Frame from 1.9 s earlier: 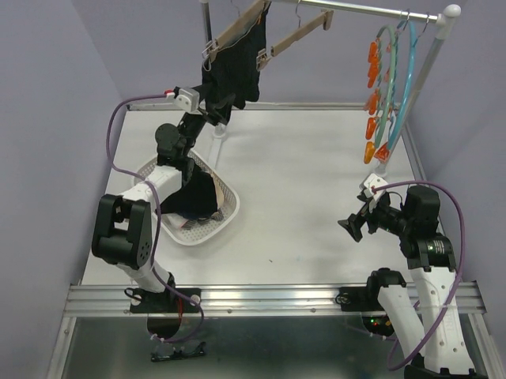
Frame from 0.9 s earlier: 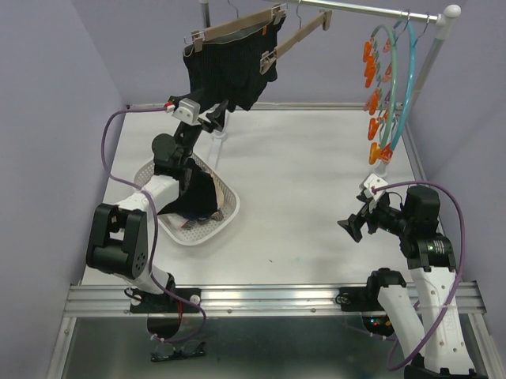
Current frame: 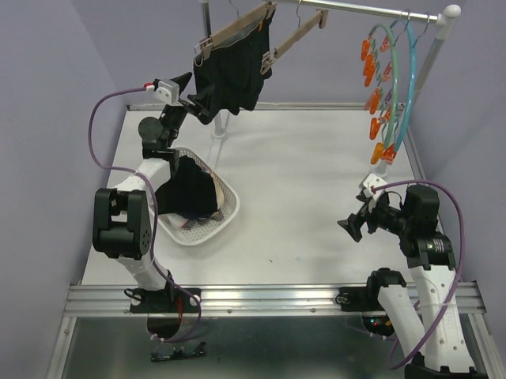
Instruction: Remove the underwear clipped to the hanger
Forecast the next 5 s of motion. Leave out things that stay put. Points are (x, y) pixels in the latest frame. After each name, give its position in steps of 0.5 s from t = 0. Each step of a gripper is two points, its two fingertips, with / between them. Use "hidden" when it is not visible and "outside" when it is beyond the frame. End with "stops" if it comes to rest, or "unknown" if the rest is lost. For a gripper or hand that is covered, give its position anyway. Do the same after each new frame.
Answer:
beige clip hanger: (236, 28) (236, 28) (237, 26) (239, 24) (238, 24) (232, 22) (228, 18) (221, 16) (217, 39) (221, 61) (225, 106)
black underwear: (232, 72) (234, 73) (236, 71) (239, 69) (238, 68) (229, 69) (218, 68) (220, 67) (210, 93) (207, 113) (207, 154)
robot's left gripper: (191, 73)/(213, 83) (209, 46)/(232, 58) (209, 33)/(234, 43) (212, 35)/(234, 43) (212, 32)/(230, 38) (216, 28)/(223, 31) (216, 25)/(222, 27) (212, 12)/(218, 14) (205, 41)/(211, 43) (204, 64)/(210, 66) (208, 107)/(213, 111)

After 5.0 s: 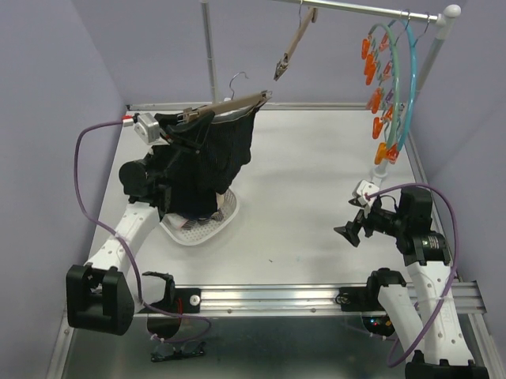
beige clip hanger: (225, 106) (249, 147) (285, 179) (291, 193) (294, 201) (296, 205) (297, 206) stops
black underwear: (207, 154) (221, 180) (265, 208) (266, 218) (268, 221) (271, 224) (273, 225) (273, 226) (274, 226) (268, 226) (264, 230)
robot's left gripper: (208, 107)/(213, 111) (230, 142)/(232, 148) (267, 171)/(269, 177) (275, 183)/(276, 189) (278, 191)/(279, 197) (281, 194)/(281, 200) (283, 195)/(284, 201) stops
robot's right gripper: (333, 227)/(348, 202) (331, 229)/(343, 202) (340, 220)/(350, 186) (333, 235)/(339, 202) (331, 234)/(335, 203) (330, 230)/(332, 208) (329, 227)/(330, 217) (331, 227)/(332, 214) (330, 232)/(333, 209) (332, 225)/(332, 223) (335, 229)/(338, 205)

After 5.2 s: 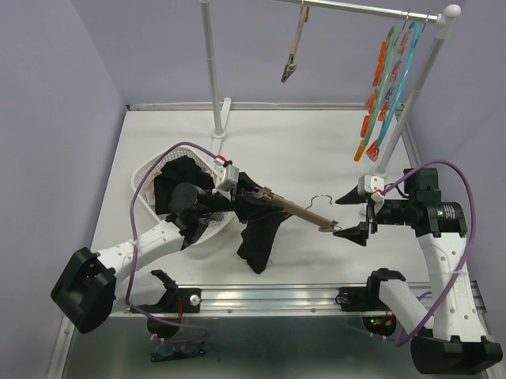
beige clip hanger: (298, 210) (303, 211) (311, 212) (317, 214) (321, 212) (329, 212) (333, 215) (333, 215) (333, 215) (329, 218) (324, 219)
black underwear: (262, 232) (266, 235) (273, 238) (275, 240) (278, 239) (284, 241) (286, 245) (289, 246) (291, 244) stops
robot's left gripper: (283, 200)/(283, 206) (289, 203)/(288, 209) (299, 199)/(299, 205) (300, 200)/(300, 206) (278, 183)/(284, 212) (278, 173)/(284, 203) (297, 199)/(296, 226) (297, 201)/(297, 213) (298, 192)/(298, 220) (294, 190)/(297, 222) (279, 199)/(286, 231)
robot's right gripper: (332, 232)/(335, 202) (328, 226)/(327, 200) (323, 225)/(323, 216) (324, 221)/(324, 219) (332, 217)/(332, 214) (341, 218)/(342, 215) (344, 219)/(344, 216) (344, 219)/(344, 217) (344, 219)/(345, 217) (342, 222)/(343, 219) (337, 222)/(337, 219)

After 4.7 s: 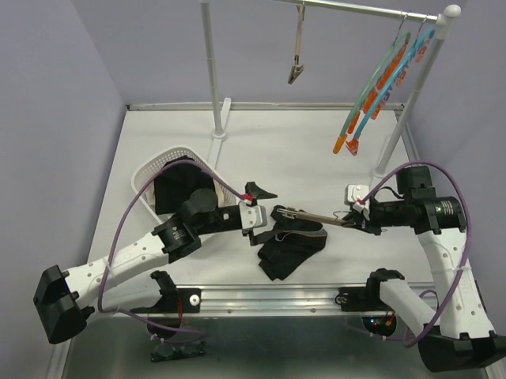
beige clip hanger: (327, 220) (322, 219) (320, 219) (320, 218) (310, 215) (280, 193) (247, 154) (220, 100) (228, 68) (242, 40) (239, 43)
robot's left gripper: (278, 198)/(283, 230) (284, 193)/(292, 226) (297, 200)/(300, 223) (301, 210)/(302, 218) (290, 207)/(291, 216) (266, 199)/(270, 207) (223, 164)/(229, 168) (202, 109)/(210, 111) (208, 61)/(216, 63) (224, 37)/(232, 38) (230, 34)/(237, 34)
robot's right gripper: (341, 224)/(341, 221) (335, 222)/(335, 220) (334, 223)/(334, 220) (334, 223)/(333, 220) (334, 236)/(335, 202) (340, 211)/(354, 179) (344, 205)/(363, 179) (337, 219)/(355, 197) stops

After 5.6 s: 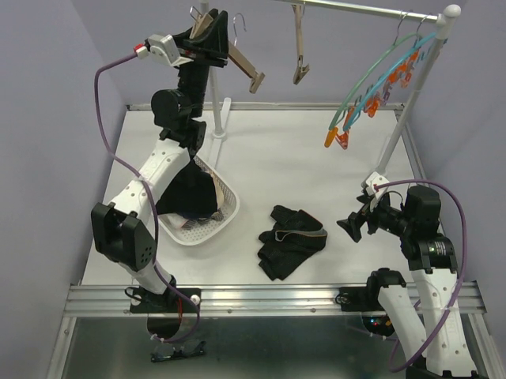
beige clip hanger: (229, 49) (232, 33) (235, 18) (238, 17) (240, 17) (238, 18) (236, 20) (233, 18) (230, 15) (217, 38) (194, 91)
robot's left gripper: (215, 9)/(223, 10) outside outside outside outside outside outside outside outside outside (177, 41)/(180, 42)
robot's right gripper: (336, 220)/(355, 199) (337, 220)/(356, 199) (337, 220)/(356, 198) (337, 220)/(356, 198) (337, 220)/(356, 198) (337, 220)/(356, 198) (337, 219)/(356, 198) (337, 219)/(356, 198) (337, 219)/(356, 198) (337, 220)/(356, 198) (332, 233)/(343, 207)

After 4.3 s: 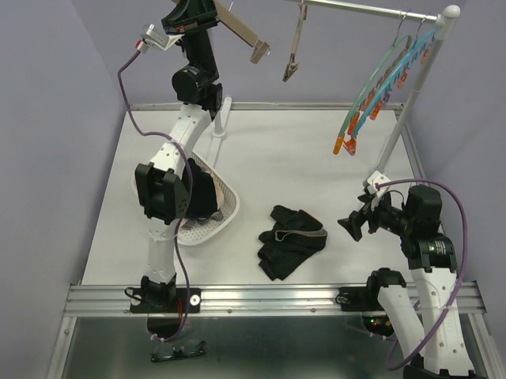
beige clip hanger: (226, 17) (203, 70) (204, 126) (250, 171) (283, 192) (292, 186) (295, 175) (298, 171) (299, 165) (298, 167) (296, 167)
robot's left gripper: outside (187, 8)/(190, 7) (191, 81)/(193, 83) (253, 126)/(254, 128) (300, 161)/(302, 162) (307, 145)/(310, 146) (306, 133)/(309, 135) (309, 125)/(313, 126) (310, 118)/(314, 120) (303, 120)/(309, 123) (254, 136)/(279, 150)
robot's right gripper: (337, 219)/(357, 198) (336, 223)/(353, 200) (329, 234)/(332, 207) (325, 240)/(321, 210) (302, 232)/(301, 205) (298, 223)/(300, 197) (298, 217)/(300, 190) (298, 218)/(297, 189) (294, 199)/(293, 192) (295, 194)/(295, 191) (297, 195)/(298, 191)

